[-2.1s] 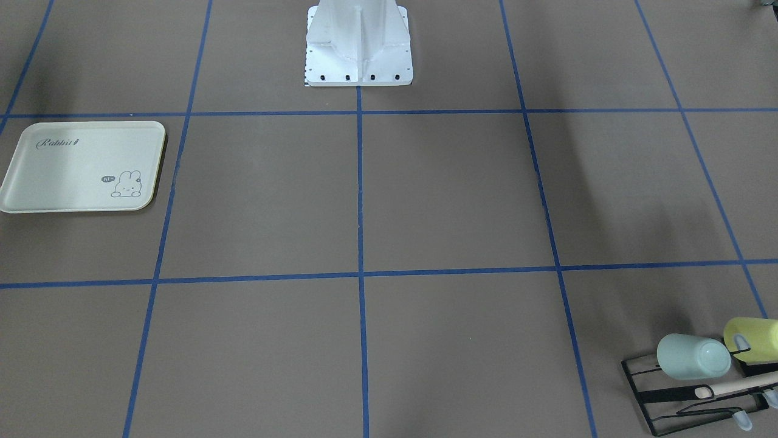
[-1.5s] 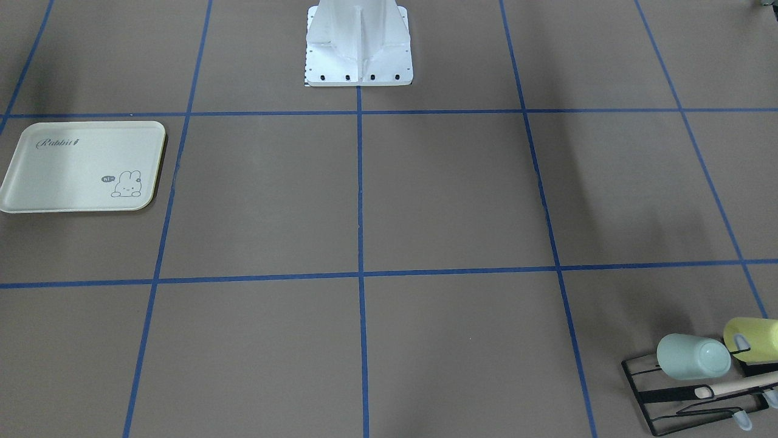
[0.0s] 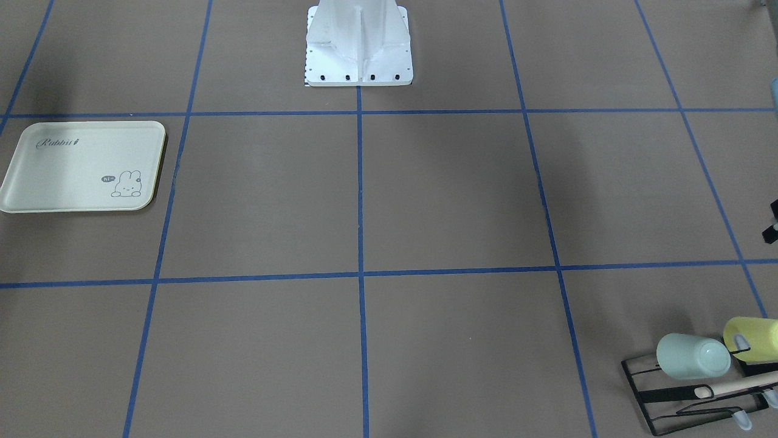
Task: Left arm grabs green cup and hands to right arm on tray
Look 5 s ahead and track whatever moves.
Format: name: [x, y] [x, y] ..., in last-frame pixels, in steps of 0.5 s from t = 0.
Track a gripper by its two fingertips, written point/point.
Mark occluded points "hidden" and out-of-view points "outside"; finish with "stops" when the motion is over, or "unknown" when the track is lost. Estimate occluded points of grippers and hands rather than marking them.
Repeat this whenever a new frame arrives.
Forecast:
pale green cup: [693, 356] [693, 356] [693, 356] [693, 356] [693, 356] [692, 356] [690, 356] [691, 356] [701, 355] [705, 350] [687, 332]
robot's left gripper: outside/[773, 236] outside/[723, 288] [776, 349]/[714, 337] [756, 362]/[694, 351] [744, 361]/[684, 351] [739, 362]/[680, 352] [730, 362]/[676, 352] [718, 361]/[677, 352] [723, 363]/[682, 354] [748, 360]/[706, 349] outside/[745, 337]

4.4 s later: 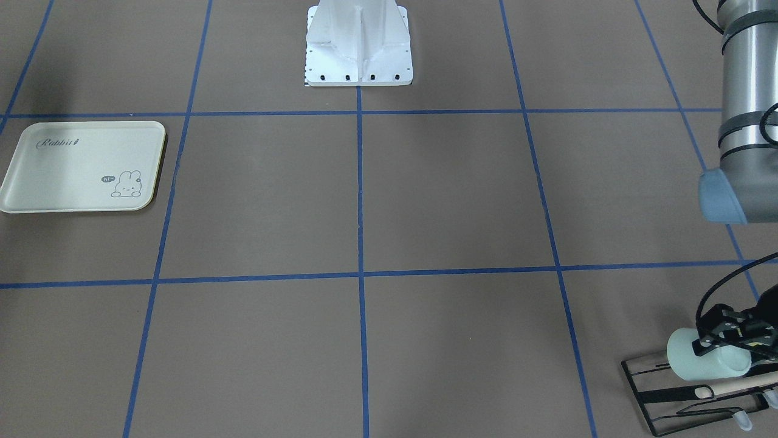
pale green cup: [709, 354] [691, 336] [673, 319] [639, 288] [559, 222] [479, 156] [423, 112] [394, 76] [374, 42] [364, 30] [357, 25]
robot's left gripper: [738, 360]/[697, 350] outside/[741, 342] [769, 335]/[725, 327] [668, 289]/[631, 285] [567, 208]/[535, 203] [499, 153]/[473, 144] [448, 116]/[426, 103] [418, 86]/[396, 70] [398, 52]/[376, 33] [390, 42]/[368, 22] [376, 44]/[354, 25]
robot's right gripper: outside outside outside outside outside outside [21, 55]/[6, 101] [83, 44]/[76, 96] [144, 3]/[151, 66] outside/[239, 30] outside/[302, 7]

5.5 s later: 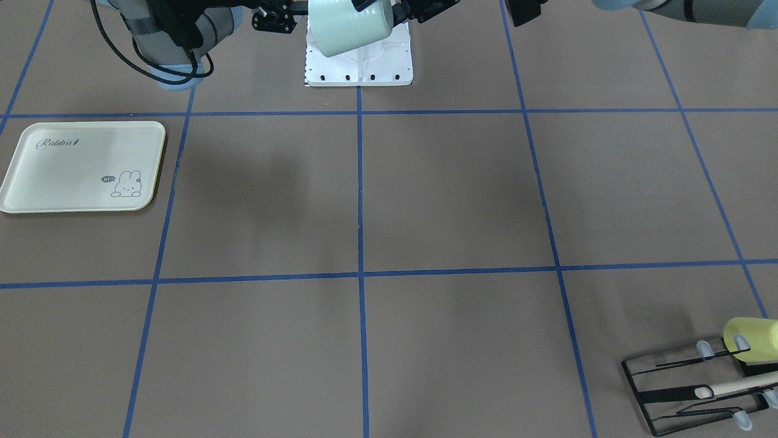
pale green cup: [350, 21] [367, 15] [366, 11] [363, 7] [361, 5] [361, 6] [356, 3] [339, 9] [251, 70] [163, 131] [109, 154]
robot's left gripper: [376, 35]/[354, 15] [392, 29]/[371, 10] [389, 22]/[369, 2] [388, 21]/[367, 2] [386, 20]/[365, 0] [384, 17]/outside [386, 8]/outside [401, 2]/outside [430, 33]/[400, 1] [500, 102]/[469, 79] [624, 157]/[584, 143]
robot's right gripper: outside/[313, 9] outside/[309, 10] outside/[316, 14] outside/[331, 7] outside/[333, 2] outside outside outside [298, 38]/[298, 40] [187, 121]/[187, 122] [40, 165]/[39, 165]

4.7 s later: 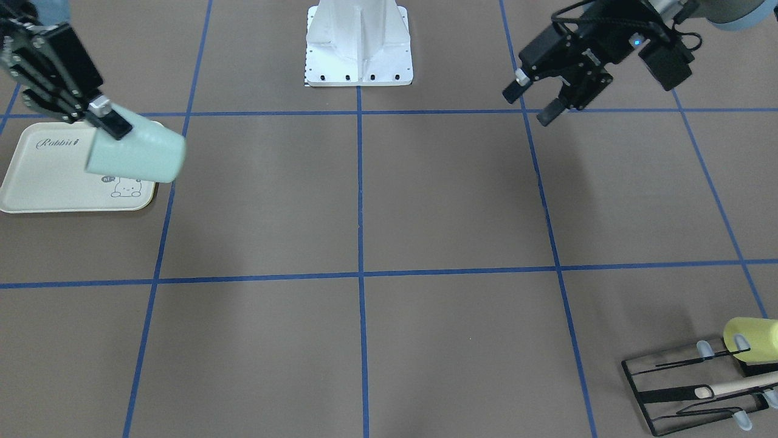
pale green cup: [135, 151] [96, 156] [57, 161] [18, 167] [36, 167] [55, 167] [75, 168] [78, 167] stops
robot's left gripper: [537, 125]/[506, 104] [673, 165]/[627, 154] outside/[756, 157] outside outside outside outside outside outside outside outside
robot's right gripper: [128, 134]/[127, 135] [18, 177]/[17, 178] outside [21, 162]/[19, 162] [25, 145]/[24, 145] [71, 161]/[69, 161] [87, 167]/[86, 167] [103, 166]/[73, 166] [69, 167]/[18, 170] outside outside

